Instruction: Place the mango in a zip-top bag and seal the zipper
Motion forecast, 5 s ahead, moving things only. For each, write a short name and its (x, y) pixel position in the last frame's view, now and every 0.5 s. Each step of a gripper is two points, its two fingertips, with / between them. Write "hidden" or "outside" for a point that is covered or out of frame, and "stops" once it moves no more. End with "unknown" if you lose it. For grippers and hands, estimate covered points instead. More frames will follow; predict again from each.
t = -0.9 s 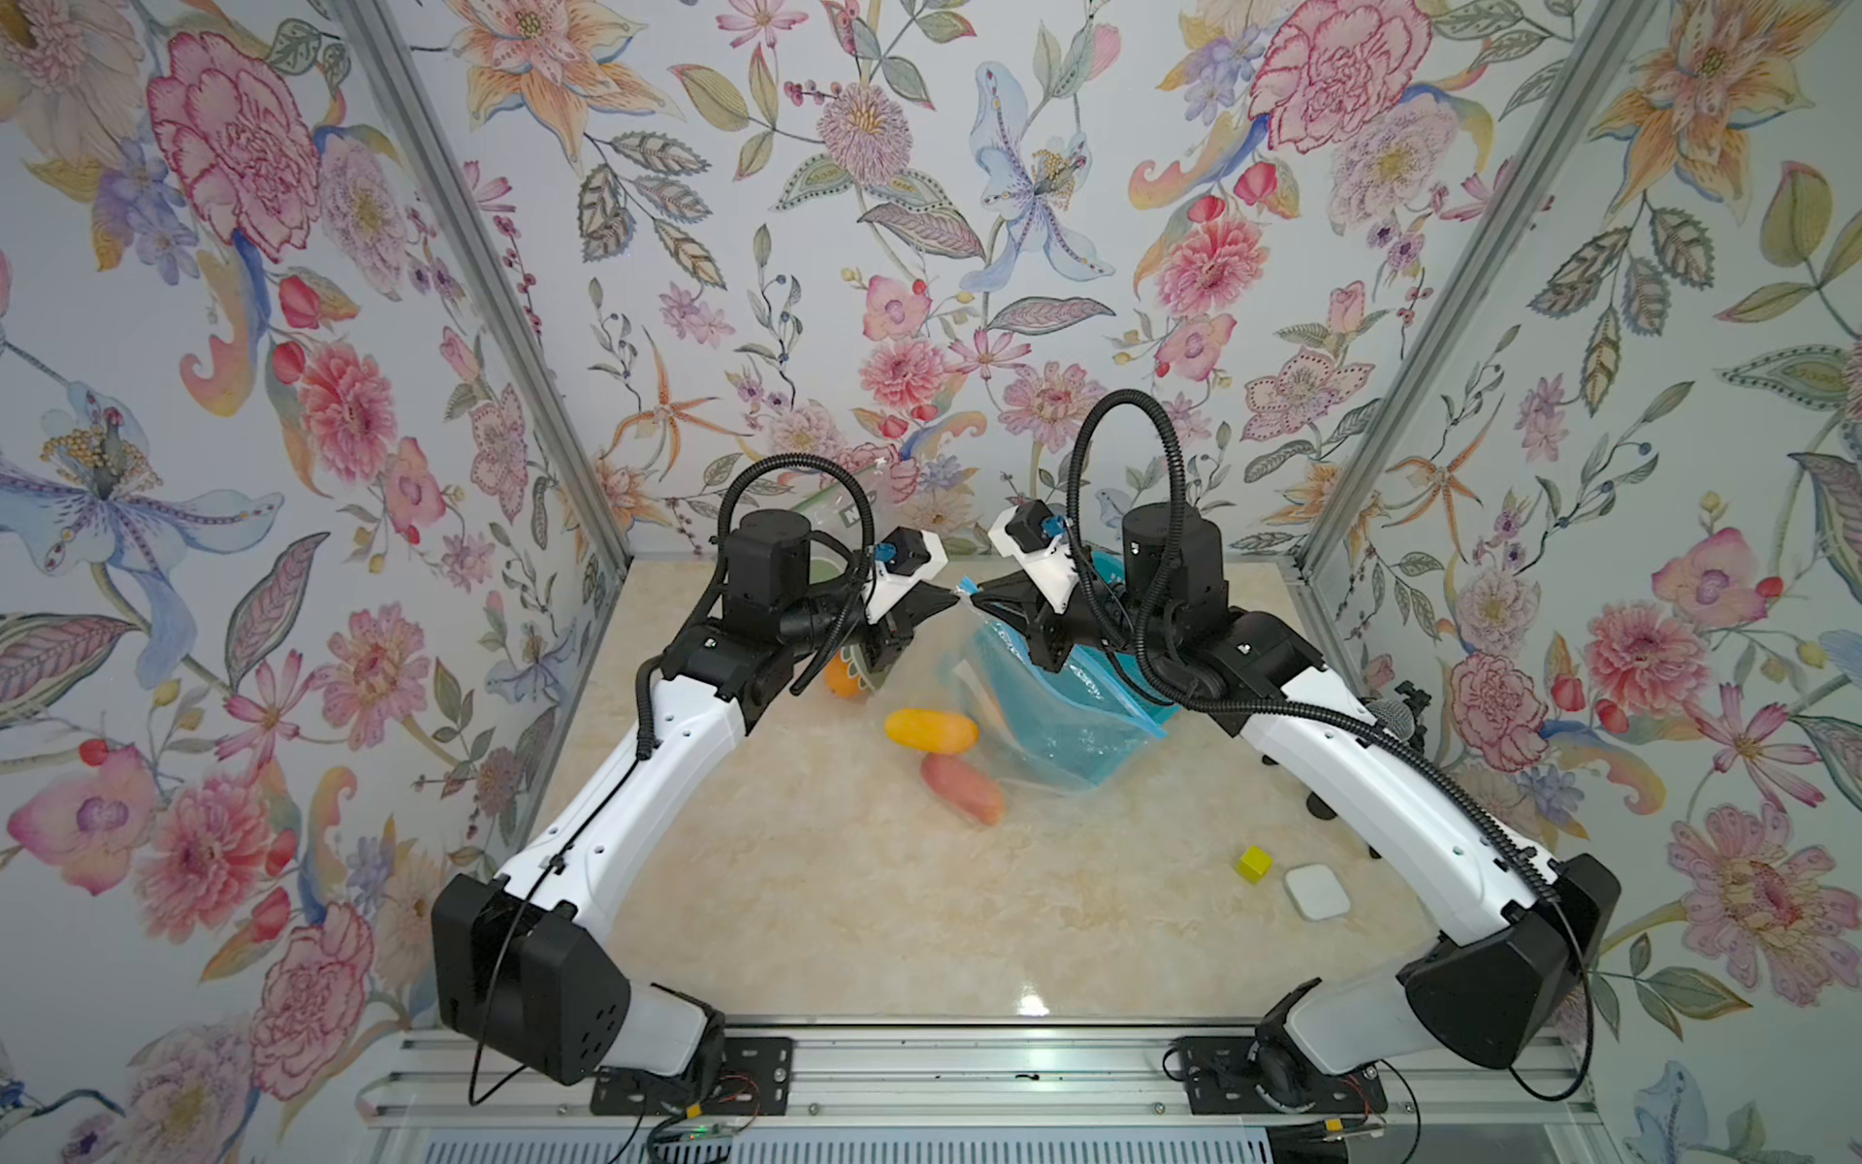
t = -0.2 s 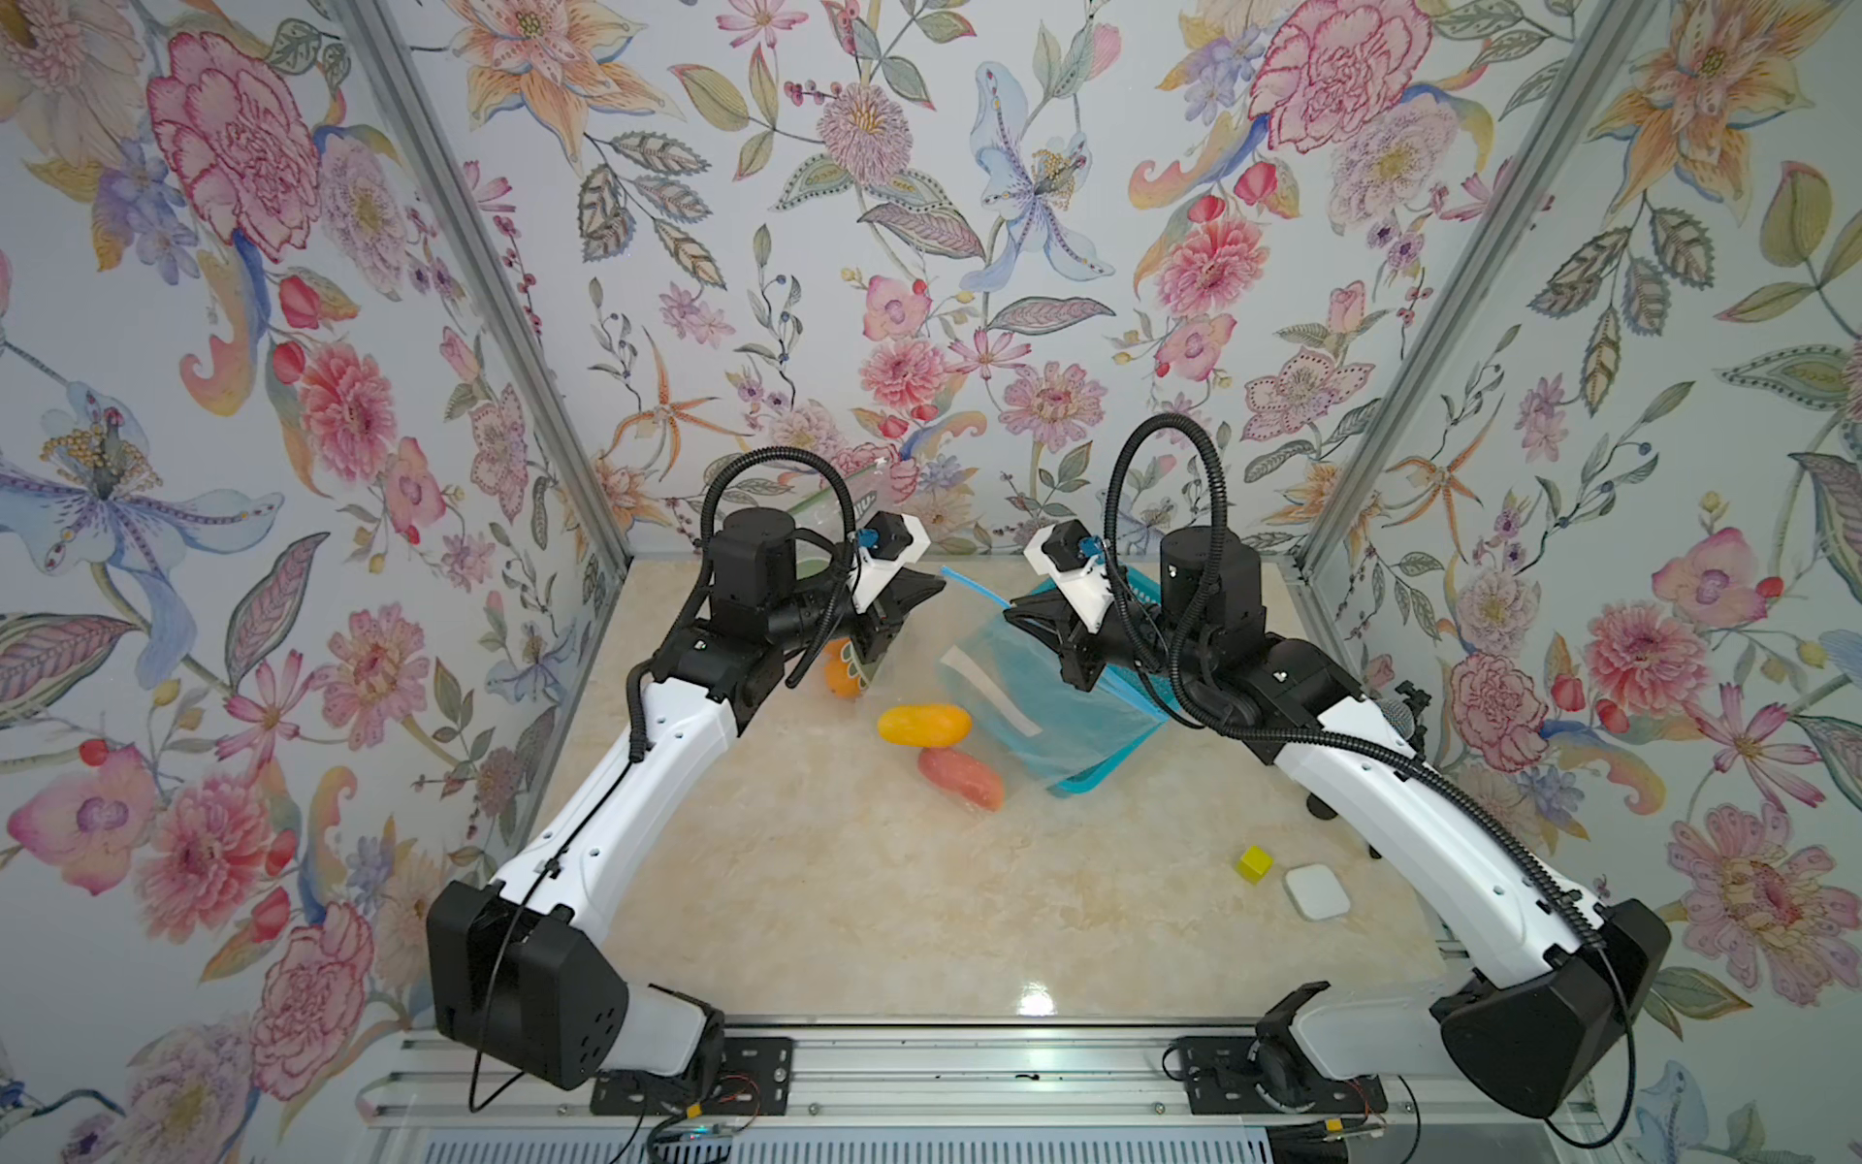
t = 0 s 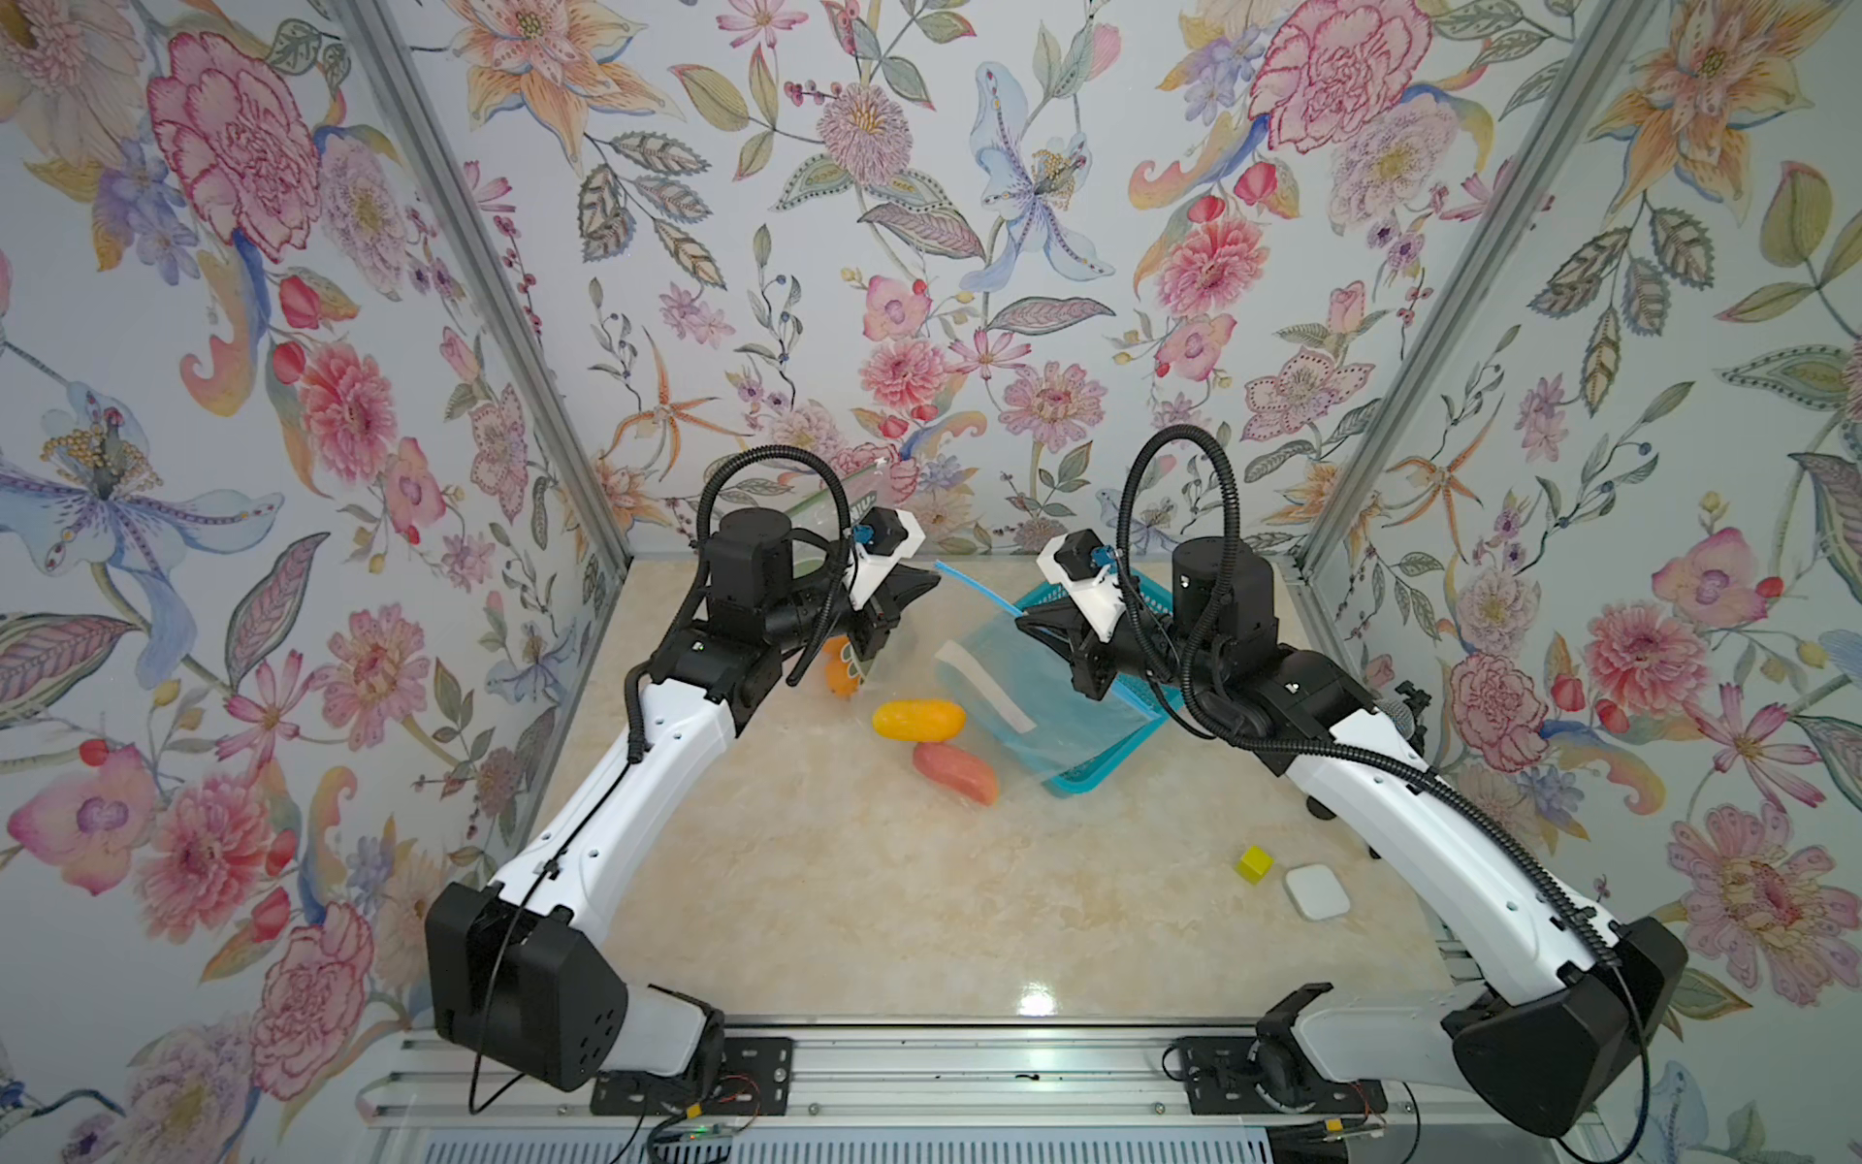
clear zip-top bag with blue zipper: (992, 690) (983, 684) (954, 675) (916, 658) (878, 637) (858, 634) (849, 631) (869, 619) stops
yellow mango: (919, 719) (922, 733) (896, 727) (863, 726) (847, 713) (849, 730) (835, 727) (871, 706) stops
red mango: (957, 771) (969, 777) (951, 765) (923, 744) (903, 707) (896, 704) (879, 704) (910, 680) stops
robot's left gripper: (934, 577)/(934, 578) (899, 576)/(899, 576) (846, 580)/(847, 580) (804, 579)/(805, 579) (780, 617)/(781, 617) (774, 631)/(774, 631) (775, 630)/(775, 630) (818, 635)/(818, 635) (800, 630)/(821, 634) (723, 640)/(772, 639) (625, 713)/(698, 673)
robot's right gripper: (1022, 618)/(1024, 614) (1063, 635)/(1066, 631) (1075, 635)/(1078, 631) (1035, 581)/(1038, 578) (972, 506)/(975, 504) (923, 494)/(926, 492) (911, 497)/(914, 494) (933, 482)/(936, 480) (980, 479)/(1013, 464) (994, 530)/(1043, 508) (1137, 674)/(1214, 668)

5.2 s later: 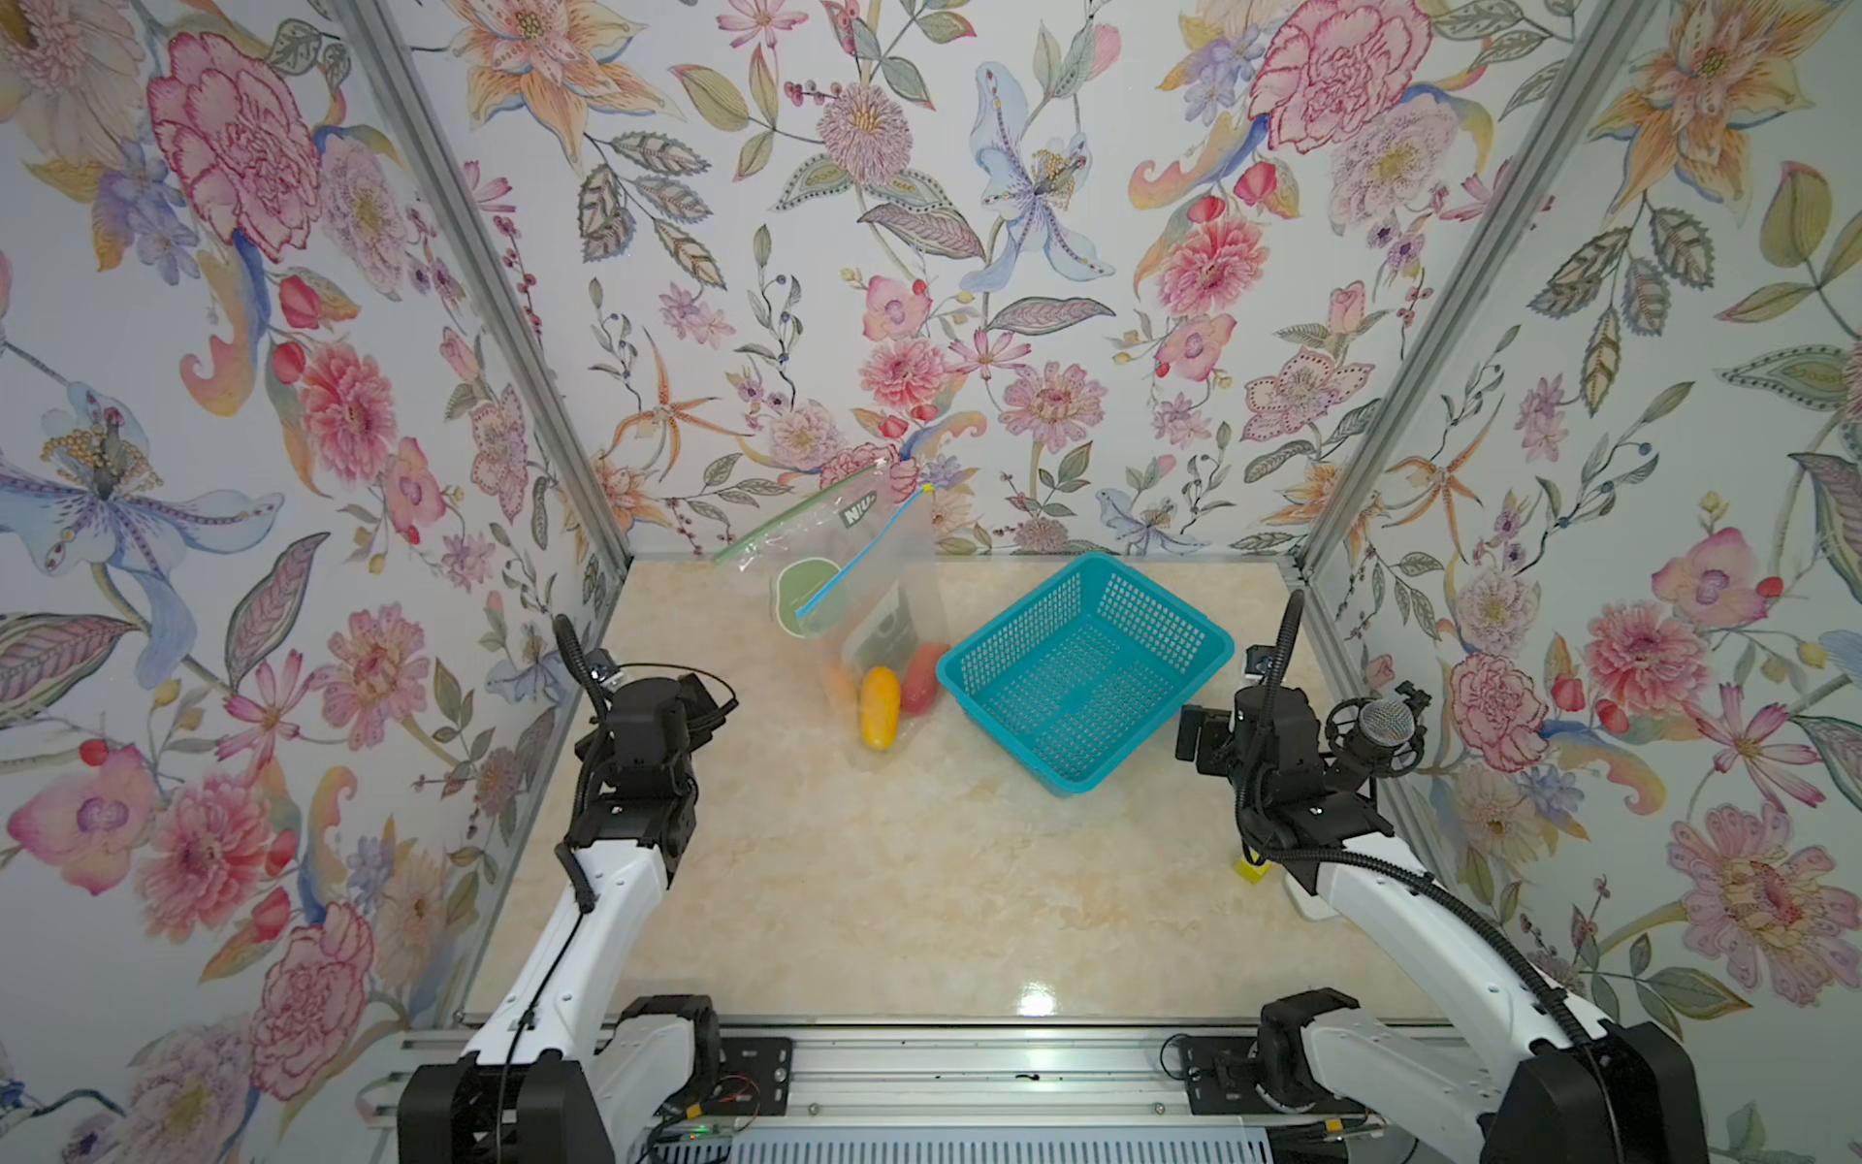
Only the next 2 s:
robot's left gripper: (611, 725)/(681, 681) (595, 729)/(670, 695) (625, 698)/(702, 682) (646, 712)/(721, 703) (656, 704)/(731, 700)
robot's right gripper: (1191, 710)/(1274, 718) (1233, 708)/(1312, 728) (1213, 676)/(1290, 687) (1212, 680)/(1291, 686) (1206, 727)/(1283, 732)

